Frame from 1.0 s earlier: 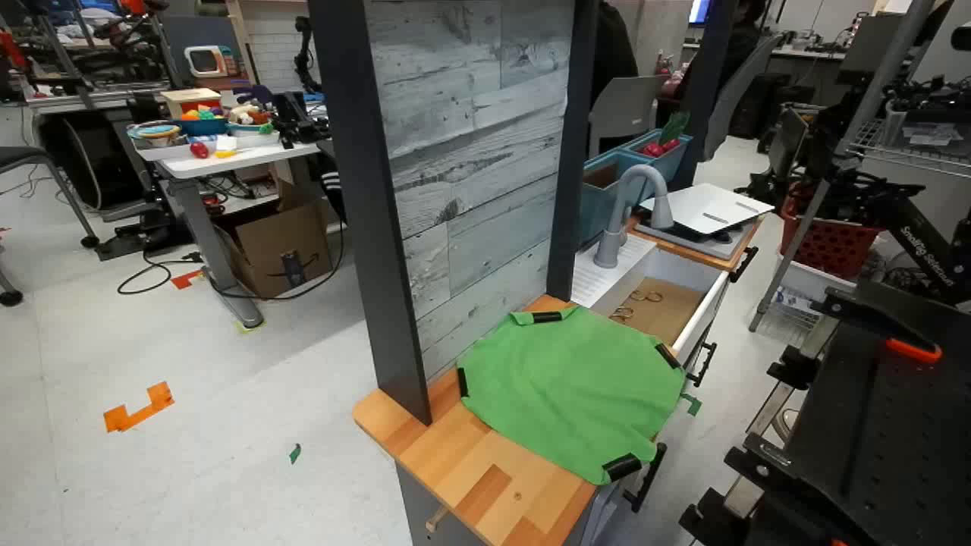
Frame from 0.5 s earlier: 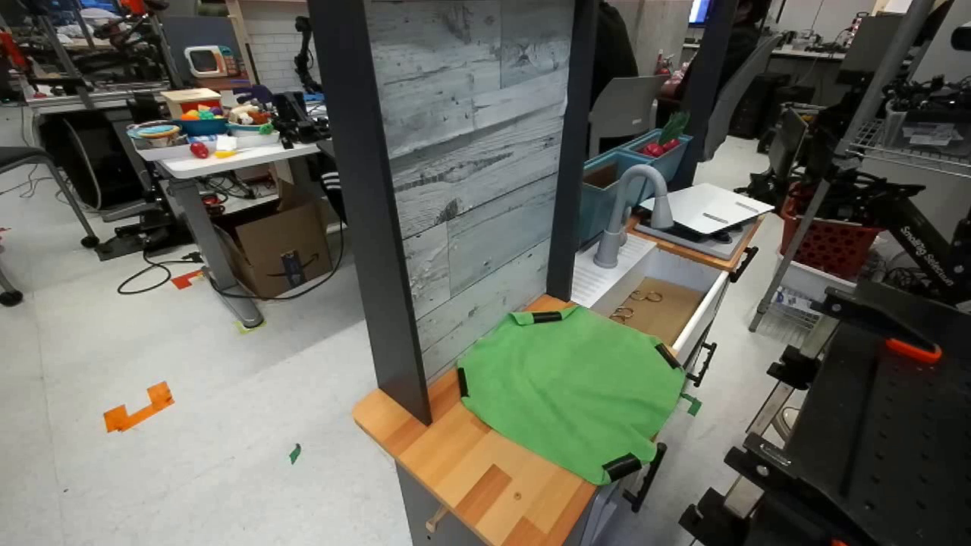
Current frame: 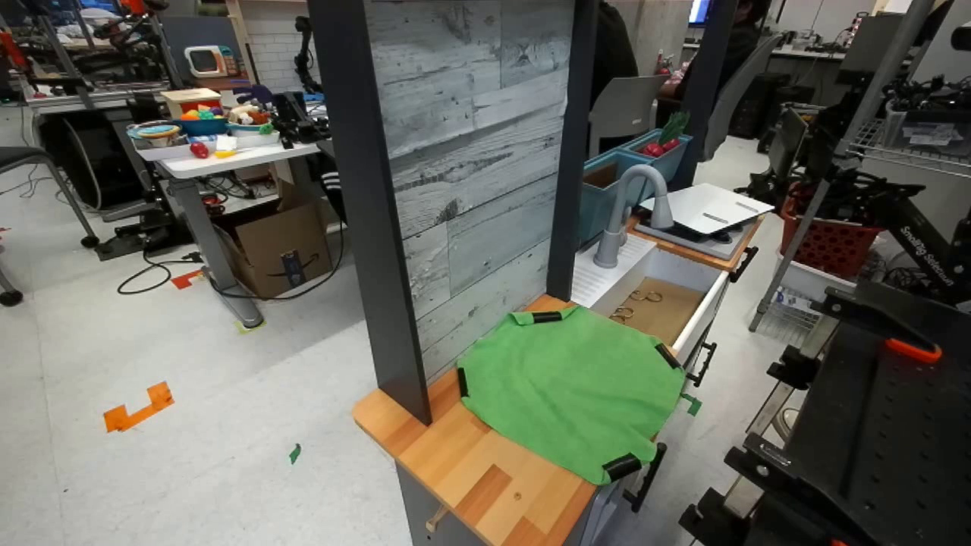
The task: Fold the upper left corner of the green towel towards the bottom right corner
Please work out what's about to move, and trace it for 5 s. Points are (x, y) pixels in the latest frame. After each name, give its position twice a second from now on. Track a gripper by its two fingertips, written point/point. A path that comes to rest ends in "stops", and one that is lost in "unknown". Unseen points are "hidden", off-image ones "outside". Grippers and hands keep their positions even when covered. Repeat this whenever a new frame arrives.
gripper: outside outside outside (744, 166)/(686, 197) (646, 268)/(587, 300) (627, 289)/(570, 322) (615, 299)/(557, 335) (555, 337)/(498, 373) (542, 355)/(487, 383) (526, 364)/(472, 392) (511, 373)/(464, 398)

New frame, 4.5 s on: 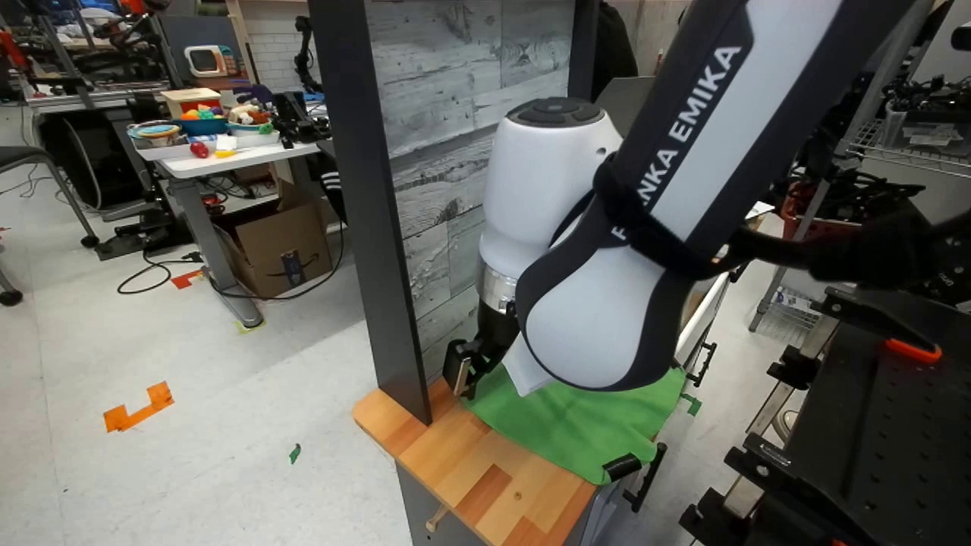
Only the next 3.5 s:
green towel: (573, 391) (573, 391) (573, 391) (574, 391) (584, 391) (600, 387) (610, 385) (610, 387)
gripper: (525, 364)/(471, 393) (509, 374)/(464, 399) (480, 387)/(460, 398) (469, 394)/(467, 395) (492, 379)/(491, 380) (565, 347)/(563, 348) (617, 370)/(614, 371) (636, 365)/(606, 379)

